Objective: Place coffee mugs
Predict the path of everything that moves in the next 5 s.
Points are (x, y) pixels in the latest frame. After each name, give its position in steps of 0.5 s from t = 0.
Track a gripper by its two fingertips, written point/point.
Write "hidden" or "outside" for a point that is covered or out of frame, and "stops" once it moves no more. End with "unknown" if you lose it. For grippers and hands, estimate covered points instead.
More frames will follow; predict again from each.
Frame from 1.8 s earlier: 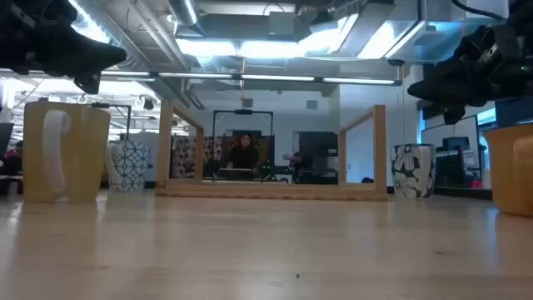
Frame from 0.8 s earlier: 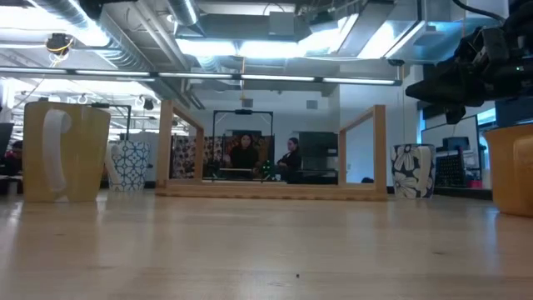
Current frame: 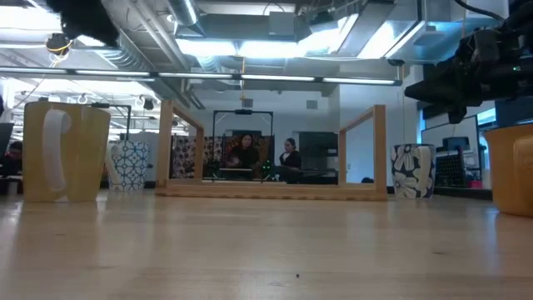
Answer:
yellow mug with white handle: (66, 152) (66, 152) (66, 152) (66, 152) (66, 152) (88, 103) (144, 81) (207, 69) (222, 106) (222, 145) (220, 160)
robot's left gripper: (118, 52)/(118, 43) (105, 76)/(103, 69) (92, 102)/(89, 97) (84, 138)/(80, 135) (82, 142)/(81, 141) (102, 110)/(101, 110) (168, 24)/(168, 23) (217, 55)/(217, 54) (225, 104)/(224, 104) (229, 134)/(229, 134) (227, 149)/(226, 149)
robot's right gripper: (405, 93)/(405, 94) (405, 94)/(405, 95) (405, 94)/(405, 95) (405, 94)/(405, 95) (405, 94)/(405, 95) (405, 94)/(405, 95) (405, 94)/(405, 95) (405, 94)/(405, 95) (403, 104)/(403, 105) (402, 108)/(402, 110) (402, 109)/(402, 110)

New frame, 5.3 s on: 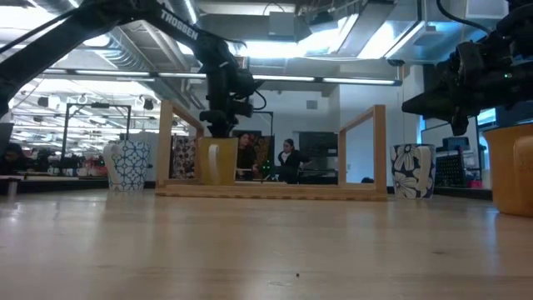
amber mug: (523, 171) (523, 171) (523, 171) (523, 171) (523, 171) (523, 171) (523, 171) (523, 171) (524, 171) (522, 167) (476, 142)
robot's left gripper: (225, 151)/(224, 151) (228, 151)/(226, 151) (228, 133)/(226, 133) (239, 85)/(238, 84) (232, 30)/(232, 26) (201, 3)/outside (171, 12)/(166, 5) (171, 21)/(167, 14) stops
robot's right gripper: (402, 109)/(402, 110) (402, 109)/(402, 110) (402, 109)/(402, 110) (401, 104)/(402, 105) (397, 77)/(397, 78) (343, 51)/(343, 53) (340, 38)/(340, 40) (462, 74)/(475, 80) (488, 146)/(517, 150) (501, 168)/(506, 168) (445, 130)/(445, 130)

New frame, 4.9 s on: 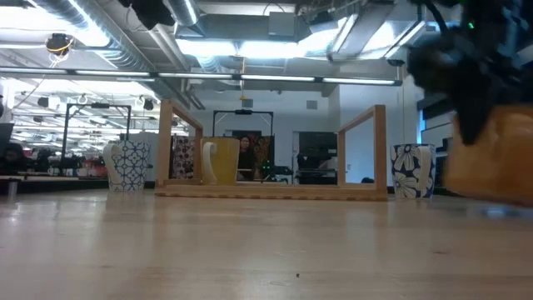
amber mug: (501, 154) (376, 96) (299, 101) (279, 132) (276, 154) (273, 160) (268, 165) (263, 167) stops
robot's left gripper: (173, 23)/(169, 16) (171, 30)/(166, 24) (172, 32)/(168, 26) (172, 36)/(169, 31) (173, 37)/(171, 32) (176, 35)/(174, 30) (176, 35)/(174, 30) (176, 35)/(174, 30) (176, 35)/(174, 30) (181, 42)/(178, 32) (135, 34)/(123, 12)
robot's right gripper: (467, 145)/(468, 145) (358, 76)/(358, 76) (278, 83)/(278, 83) (275, 132)/(275, 132) (269, 151)/(269, 151) (258, 156)/(258, 156) (255, 155)/(257, 156) (246, 151)/(256, 153) (244, 132)/(253, 135) (241, 44)/(247, 56) (288, 38)/(296, 55)

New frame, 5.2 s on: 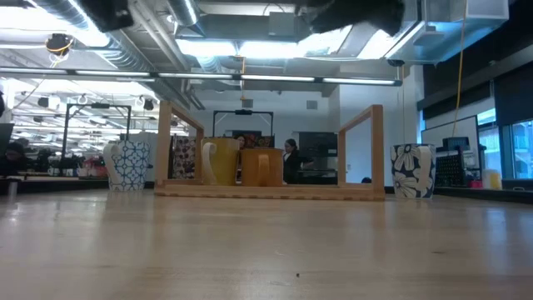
red-orange mug: hidden hidden hidden hidden hidden (190, 41) (219, 37) (217, 41) (231, 49) (261, 70) (292, 103)
robot's left gripper: (108, 24)/outside outside outside outside outside (171, 64)/(172, 62) (197, 59)/(198, 58) (196, 62)/(198, 60) (192, 57)/(200, 45) outside outside
robot's right gripper: (314, 8)/(319, 33) outside outside outside outside outside outside (245, 11)/(253, 16) (244, 12)/(250, 15) (279, 29)/(286, 32) (289, 80)/(296, 81)

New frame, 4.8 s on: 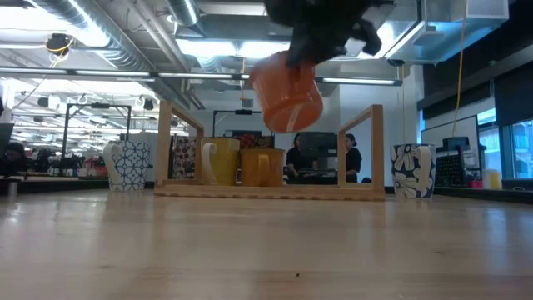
red-orange mug: (287, 92) (299, 120) (309, 153) (315, 161) (311, 165) stops
robot's left gripper: outside outside outside outside outside outside outside outside outside outside (172, 21)/(171, 6)
robot's right gripper: (289, 64)/(295, 66) (294, 99)/(300, 100) (301, 130)/(307, 131) (306, 140)/(312, 141) (303, 149)/(309, 150) (299, 155)/(306, 156) (294, 161)/(315, 162) (286, 137)/(307, 136) (267, 92)/(289, 96) outside/(371, 21) outside

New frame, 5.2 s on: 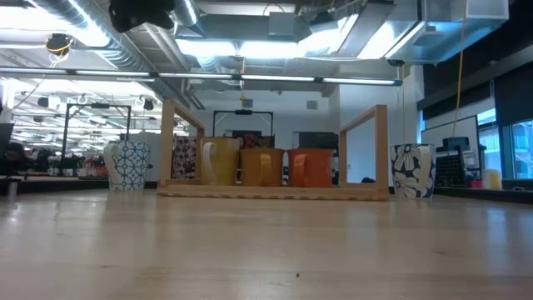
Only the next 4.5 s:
yellow and white patterned mug: hidden hidden hidden hidden hidden (444, 100) (331, 80) (312, 103) (316, 134) (319, 159)
robot's left gripper: (170, 27)/(170, 12) (171, 29)/(171, 14) (173, 30)/(173, 16) (173, 30)/(172, 16) (170, 15)/(167, 1) (131, 13)/(126, 0) (123, 5)/outside (127, 9)/outside stops
robot's right gripper: outside outside outside outside outside (425, 67)/(425, 67) (311, 48)/(311, 48) (314, 103)/(314, 103) (315, 135)/(315, 135) (310, 151)/(310, 151)

